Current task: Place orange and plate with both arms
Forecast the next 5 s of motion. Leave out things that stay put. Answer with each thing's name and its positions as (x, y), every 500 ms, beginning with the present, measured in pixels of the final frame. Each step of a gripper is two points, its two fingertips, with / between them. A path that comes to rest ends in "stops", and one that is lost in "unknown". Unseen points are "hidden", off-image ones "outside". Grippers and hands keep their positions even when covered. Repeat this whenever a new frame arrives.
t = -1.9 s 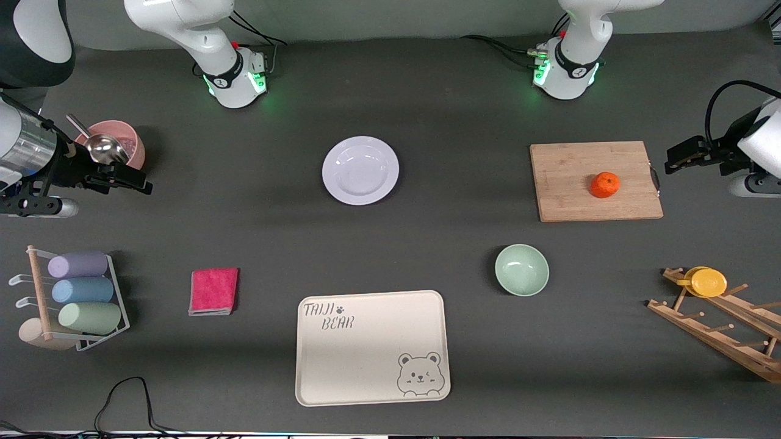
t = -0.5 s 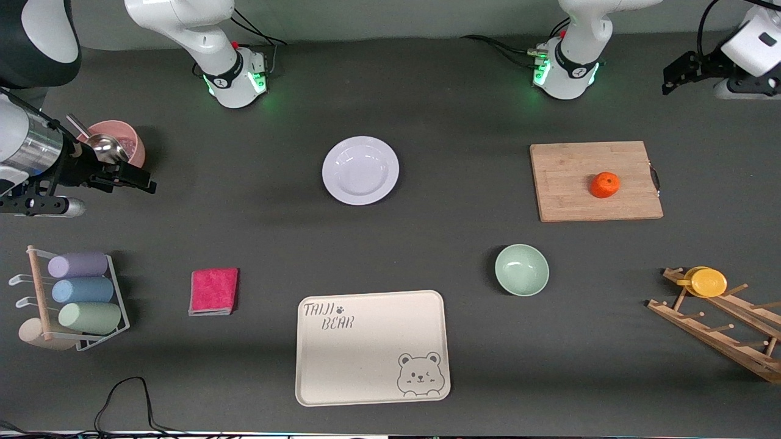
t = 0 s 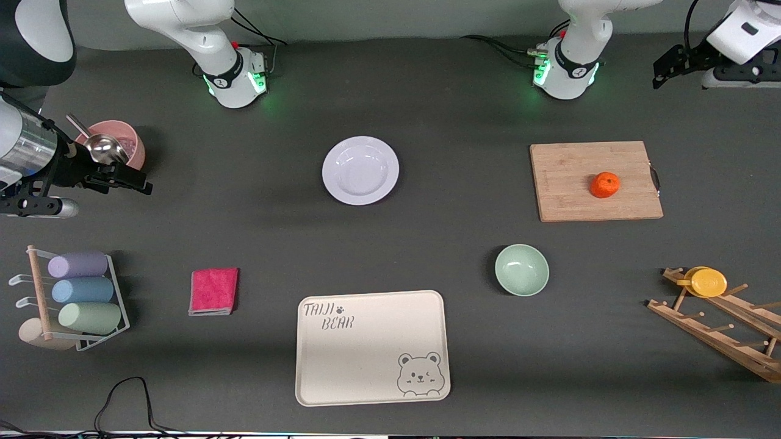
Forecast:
orange: (605, 184) (605, 184) (605, 184) (605, 184) (605, 184) (603, 185) (604, 186) (638, 175) (664, 159) (570, 143) (444, 123)
robot's left gripper: (655, 86)/(701, 87) (620, 133)/(658, 134) (602, 162)/(636, 164) (593, 176)/(626, 179) (594, 179)/(626, 183) (589, 182)/(620, 185) (588, 185)/(610, 186) (614, 176)/(640, 178) (663, 151)/(695, 152) (556, 143)/(587, 141) (421, 119)/(451, 115)
robot's right gripper: (110, 189)/(149, 190) (114, 201)/(153, 203) (116, 218)/(157, 220) (126, 253)/(166, 258) (135, 261)/(173, 269) (139, 261)/(176, 269) (140, 261)/(178, 269) (155, 261)/(190, 265) (154, 260)/(187, 265) (166, 259)/(199, 263) (194, 251)/(219, 257)

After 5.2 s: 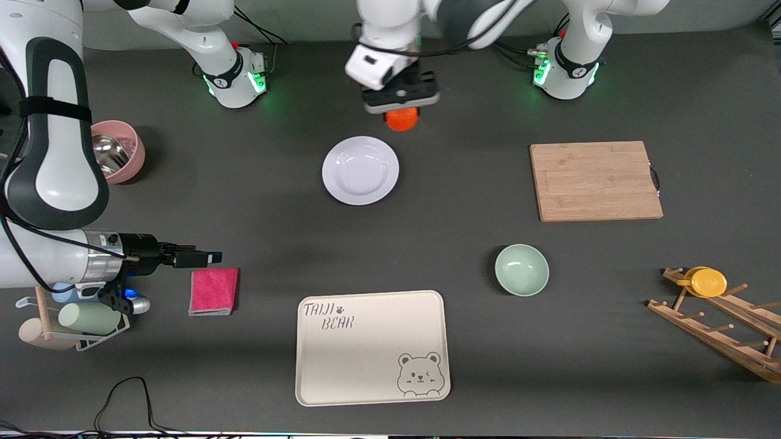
orange: (402, 116) (359, 134) (359, 152) (359, 162) stops
robot's left gripper: (386, 117)/(414, 112) (346, 135)/(369, 131) (345, 154)/(367, 150) (350, 165)/(370, 162) (348, 166)/(372, 162) (347, 157)/(379, 151) (418, 133)/(461, 125) (565, 169)/(613, 159) (645, 186)/(693, 178) (662, 193)/(711, 191) (659, 185)/(709, 183)
robot's right gripper: (196, 250)/(220, 257) (201, 254)/(221, 260) (226, 239)/(236, 240) (242, 230)/(246, 227) (256, 220)/(258, 215) (276, 211)/(276, 202) (300, 211)/(302, 200) (315, 206)/(319, 195) (325, 204)/(331, 194) (325, 198)/(331, 186) (327, 192)/(332, 178)

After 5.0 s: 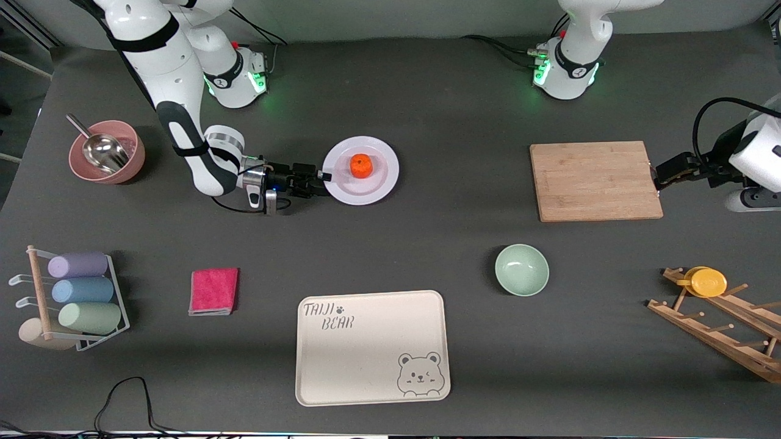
orange: (361, 166) (361, 166) (364, 164) (370, 165) (374, 170) (377, 181) (368, 203) (362, 228) (360, 258) (359, 294) (370, 315)
pale lavender plate: (360, 169) (360, 169) (364, 169) (366, 167) (368, 170) (370, 180) (360, 198) (353, 221) (350, 248) (349, 283) (360, 305)
robot's right gripper: (327, 192)/(332, 178) (333, 191)/(336, 178) (341, 185)/(343, 180) (343, 183)/(343, 182) (343, 183)/(343, 183) (349, 197)/(349, 197) (334, 218)/(334, 217) (321, 240)/(321, 239) (319, 269)/(319, 269) (315, 305)/(315, 305) (331, 327)/(332, 327)

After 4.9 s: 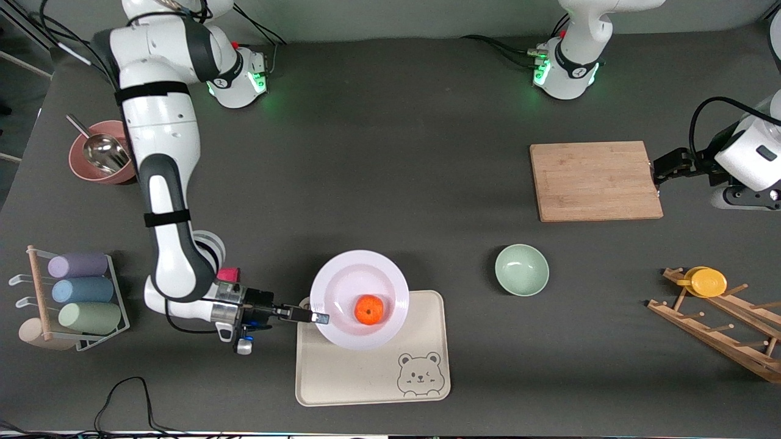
orange: (370, 310) (371, 328) (371, 333) (377, 334) stops
pale lavender plate: (359, 300) (362, 319) (364, 323) (370, 325) stops
robot's right gripper: (328, 319)/(328, 319) (331, 337)/(332, 337) (335, 340)/(336, 340) (339, 342)/(339, 342) (339, 343)/(340, 343) (335, 347)/(337, 346) (327, 349)/(333, 347) (313, 352)/(320, 349) (288, 348)/(302, 344) (253, 312)/(275, 306) (231, 277)/(258, 272)

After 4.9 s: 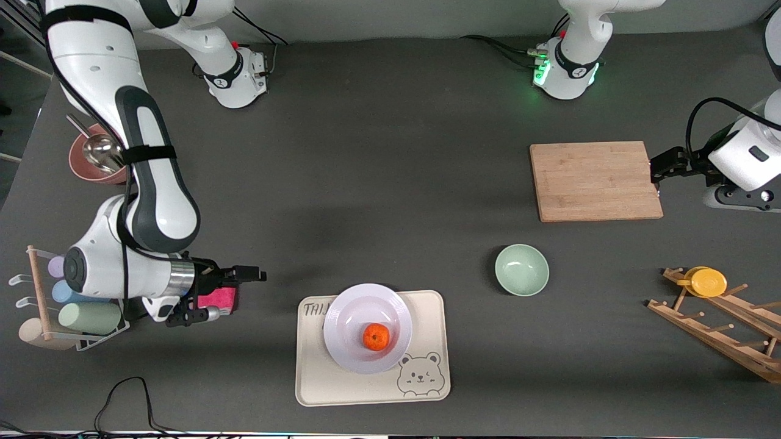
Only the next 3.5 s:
robot's right gripper: (237, 284)/(264, 278) (189, 249)/(223, 242) (135, 215)/(174, 209) (114, 211)/(154, 207) (116, 210)/(157, 208) (111, 203)/(154, 200) (116, 180)/(158, 176) (109, 170)/(151, 165)

